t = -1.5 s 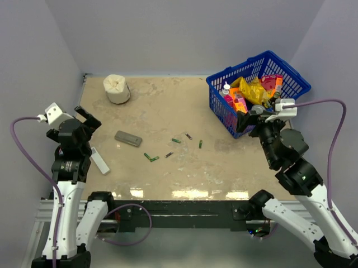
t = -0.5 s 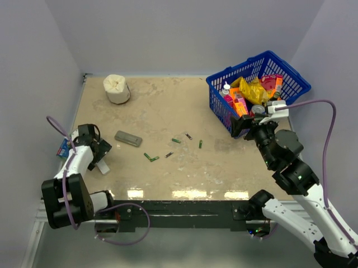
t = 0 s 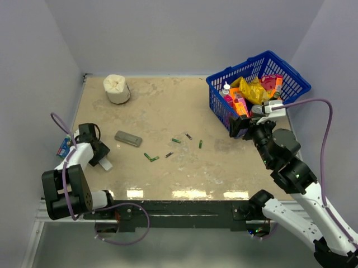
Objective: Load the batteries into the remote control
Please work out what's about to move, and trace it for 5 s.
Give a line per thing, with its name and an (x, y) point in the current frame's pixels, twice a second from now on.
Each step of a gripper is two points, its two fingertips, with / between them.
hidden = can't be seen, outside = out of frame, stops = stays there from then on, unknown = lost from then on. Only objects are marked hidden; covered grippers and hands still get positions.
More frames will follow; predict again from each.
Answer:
white remote control: (101, 159) (118, 150) (136, 142) (156, 135) (174, 126) (178, 125) (180, 123) (171, 125) (165, 126) (163, 127) (164, 129)
white battery cover: (106, 164) (124, 157) (141, 149) (162, 143) (180, 134) (184, 133) (187, 132) (180, 135) (173, 135) stops
robot's left gripper: (98, 162)/(106, 154) (110, 159)/(115, 154) (116, 142)/(122, 136) (153, 139)/(158, 134) (173, 129)/(178, 124) (176, 129)/(182, 124) (149, 112)/(159, 109) (164, 119)/(166, 124) (164, 118)/(163, 122) (161, 116)/(161, 117) (161, 119)/(162, 119)
robot's right gripper: (229, 116)/(252, 112) (218, 118)/(239, 112) (194, 131)/(210, 121) (174, 142)/(186, 136) (174, 140)/(185, 137) (180, 136)/(183, 136) (185, 135)/(188, 134) (179, 137)/(181, 136) (173, 138)/(174, 137) (170, 137)/(172, 135) (165, 134)/(173, 132)

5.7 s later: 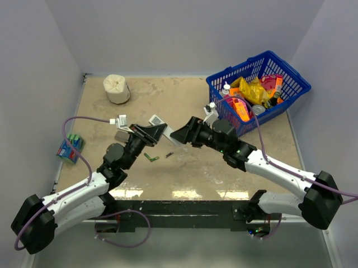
white remote control: (167, 131) (167, 132) (163, 128) (160, 125) (167, 129) (173, 132) (174, 131) (174, 131) (173, 130) stops
white battery cover: (176, 140) (176, 140) (172, 137) (169, 134) (174, 139) (178, 143) (178, 142) (177, 141) (177, 140) stops
robot's left gripper: (163, 123)/(165, 123) (165, 126)/(167, 126) (161, 125)/(164, 125) (155, 119)/(158, 117) (168, 124)/(171, 124) (172, 125)/(175, 125) stops
robot's right gripper: (171, 134)/(181, 136) (173, 135)/(180, 137) (177, 138)/(181, 139) (183, 140)/(195, 123) (183, 159)/(182, 135) (179, 153)/(179, 132) (176, 155)/(175, 135) (176, 153)/(175, 136) (176, 150)/(175, 138) (175, 154)/(174, 137) (176, 153)/(175, 133)

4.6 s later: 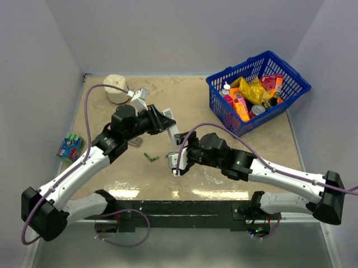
white remote control: (172, 128) (171, 129) (170, 130) (170, 130) (169, 130) (168, 134) (167, 138) (165, 138) (163, 137) (158, 135) (158, 134)
white battery cover: (176, 139) (174, 140) (173, 140) (173, 140) (173, 140) (173, 143) (173, 146) (173, 146) (172, 145) (167, 142) hidden
robot's left gripper: (172, 122)/(175, 121) (170, 123)/(173, 123) (170, 125)/(173, 124) (169, 125)/(172, 124) (169, 125)/(172, 124) (166, 129)/(169, 128) (166, 134)/(168, 132) (167, 132)/(168, 129) (160, 132)/(161, 129) (156, 130)/(158, 128) (156, 129)/(157, 127)
robot's right gripper: (175, 154)/(174, 136) (176, 152)/(175, 133) (173, 152)/(172, 132) (173, 151)/(171, 135) (173, 150)/(172, 137) (175, 153)/(173, 141) (175, 157)/(174, 143) (174, 158)/(173, 136) (170, 147)/(178, 122) (171, 154)/(181, 138) (175, 154)/(183, 142)

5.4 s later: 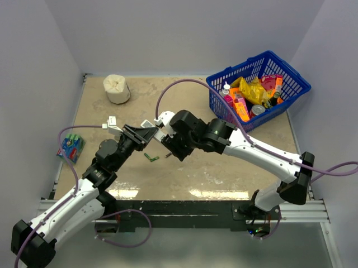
white remote control: (157, 134) (156, 134) (151, 131) (140, 131) (132, 132) (128, 132) (130, 134) (136, 138) (146, 141) (149, 145) (148, 145)
robot's left gripper: (156, 130)/(157, 128) (155, 129)/(156, 127) (150, 128)/(152, 126) (132, 127)/(134, 124) (126, 128)/(129, 126) (123, 128)/(127, 126) (123, 127)/(126, 125) (132, 133)/(134, 132) (146, 135)/(148, 135) (149, 140)/(152, 140) (145, 139)/(147, 139)
robot's right gripper: (174, 153)/(181, 144) (174, 150)/(178, 145) (178, 154)/(181, 149) (205, 159)/(209, 155) (201, 162)/(205, 159) (200, 163)/(206, 159) (199, 166)/(208, 159) (184, 152)/(193, 142) (178, 143)/(187, 137) (177, 140)/(183, 135) (187, 133)/(191, 131)

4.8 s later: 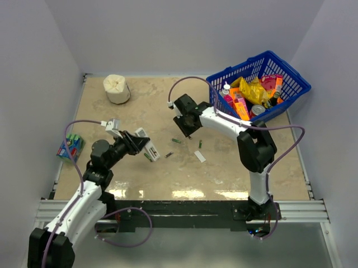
white remote control: (148, 145) (148, 145) (148, 146) (149, 146) (150, 141) (150, 136) (149, 133) (148, 129) stops
robot's left gripper: (146, 138)/(148, 138) (147, 139)/(149, 139) (148, 139)/(149, 139) (148, 139)/(150, 140) (148, 136)/(150, 136) (149, 129)/(150, 129) (148, 122)/(148, 122) (147, 121)/(147, 121) stops
robot's right gripper: (186, 135)/(190, 132) (187, 134)/(190, 131) (186, 134)/(188, 132) (186, 135)/(187, 134) (188, 132)/(188, 132) (170, 118)/(170, 118) (157, 128)/(157, 127) (153, 133)/(153, 132) stops

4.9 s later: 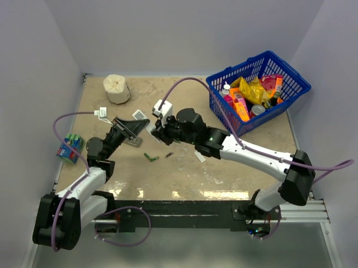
robot's right gripper: (153, 132)/(153, 131) (153, 132)/(153, 132) (152, 132)/(153, 130) (150, 133)/(154, 129) (150, 135)/(156, 128) (153, 131)/(157, 127) (155, 131)/(156, 130) (158, 129)/(159, 128) (155, 126)/(156, 125) stops

